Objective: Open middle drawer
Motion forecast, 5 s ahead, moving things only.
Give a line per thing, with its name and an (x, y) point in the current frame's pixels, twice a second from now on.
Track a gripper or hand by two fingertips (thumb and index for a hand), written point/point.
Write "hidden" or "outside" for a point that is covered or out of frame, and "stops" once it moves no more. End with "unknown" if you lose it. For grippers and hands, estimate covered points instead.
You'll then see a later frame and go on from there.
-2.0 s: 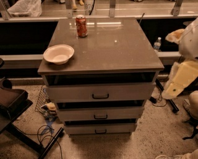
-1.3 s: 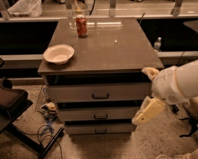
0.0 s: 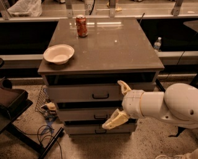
robot gripper: (118, 81)/(103, 127) (115, 90)/(102, 132) (113, 96)/(103, 139) (113, 101)/(104, 143) (118, 106)/(112, 145) (124, 108)/(121, 144) (127, 104)/(124, 136) (125, 104)/(123, 133) (123, 104)/(121, 130) (121, 104)/(119, 125) (120, 107)/(119, 119)

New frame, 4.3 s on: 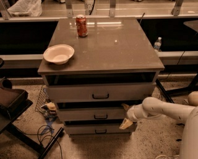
robot gripper: (122, 104)/(120, 128) (121, 106)/(119, 121) (120, 109)/(119, 116) (120, 110)/(119, 117) (120, 110)/(119, 117) (120, 110)/(119, 117) (120, 110)/(119, 117) (120, 110)/(119, 117) (119, 110)/(119, 117) (119, 109)/(118, 123) (119, 109)/(118, 124)

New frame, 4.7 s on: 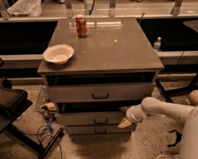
robot gripper: (119, 109)/(118, 127) (119, 109)/(118, 122) (118, 110)/(118, 120) (118, 111)/(118, 118) (118, 111)/(118, 117) (118, 111)/(118, 117) (118, 111)/(118, 117) (118, 111)/(117, 119) (118, 111)/(117, 119) (118, 111)/(117, 117) (118, 113)/(118, 120)

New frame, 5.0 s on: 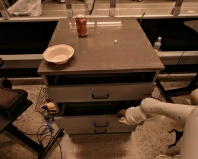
robot gripper: (118, 113)/(118, 120) (118, 114)/(118, 121) (118, 116)/(118, 123) (118, 117)/(117, 124) (117, 118)/(117, 125) (117, 118)/(117, 125) (117, 118)/(117, 125) (117, 118)/(117, 125) (117, 118)/(117, 125) (116, 118)/(117, 131) (116, 118)/(118, 137)

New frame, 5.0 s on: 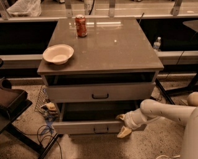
gray drawer with black handle: (100, 119) (100, 119) (100, 119) (100, 120) (100, 122) (101, 123) (101, 125) (101, 127) (101, 128) (101, 130) (101, 131)
robot gripper: (116, 118)/(118, 137) (116, 116)/(118, 139) (116, 114)/(118, 141) (116, 118)/(116, 134) (115, 125)/(117, 134) (117, 127)/(118, 137) (118, 131)/(120, 141) (120, 134)/(121, 144) (121, 138)/(123, 148) (122, 143)/(124, 153) (123, 143)/(125, 152)
human hand: outside outside outside outside outside outside outside (187, 110)/(191, 109) (187, 108)/(190, 107) (189, 106)/(189, 109) (190, 105)/(190, 108)

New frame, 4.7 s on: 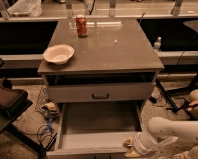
robot gripper: (123, 144)/(125, 155) (124, 142)/(126, 150) (124, 140)/(126, 146) (126, 137)/(128, 141) (130, 133)/(131, 136) (134, 128)/(135, 131) (133, 129)/(134, 132) (128, 129)/(129, 132) (122, 132)/(123, 135) (120, 135)/(121, 139) (122, 140)/(123, 144)
human hand: (189, 105)/(188, 110) (191, 104)/(191, 107) (193, 104)/(194, 104) (194, 104)/(196, 103) (193, 105)/(195, 106) (192, 107)/(194, 110) (190, 109)/(193, 110) (191, 110)/(193, 112) outside outside (194, 108)/(194, 111)

